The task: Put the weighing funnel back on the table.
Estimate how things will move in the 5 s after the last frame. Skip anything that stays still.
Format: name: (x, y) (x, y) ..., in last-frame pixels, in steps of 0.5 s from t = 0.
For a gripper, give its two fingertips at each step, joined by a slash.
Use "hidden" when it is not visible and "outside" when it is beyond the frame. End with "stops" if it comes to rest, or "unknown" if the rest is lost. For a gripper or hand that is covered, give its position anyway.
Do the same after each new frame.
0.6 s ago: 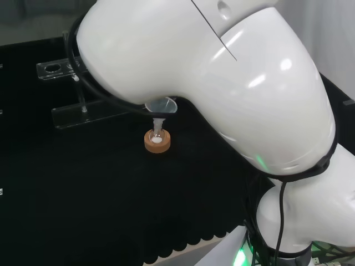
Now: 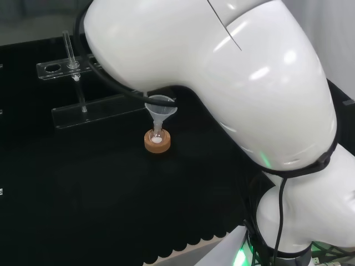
robot gripper: (169, 69)/(180, 63) (177, 63)/(188, 57) (185, 58)/(196, 52) (192, 55)/(204, 50) (198, 56)/(209, 50) (201, 59)/(213, 54) (204, 64)/(215, 58) (205, 69)/(216, 64) (205, 72)/(217, 67) (205, 75)/(217, 69) (205, 77)/(218, 71)

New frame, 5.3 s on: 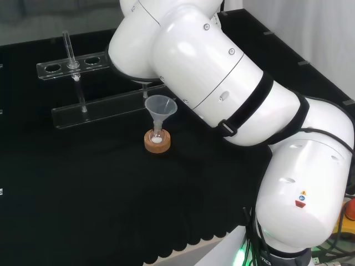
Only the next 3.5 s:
robot gripper: (202, 78)/(220, 70) (202, 78)/(221, 69) (205, 78)/(224, 69) (214, 82)/(233, 73) (228, 89)/(247, 80) (241, 96)/(260, 86) (245, 96)/(264, 87) (246, 95)/(264, 86)

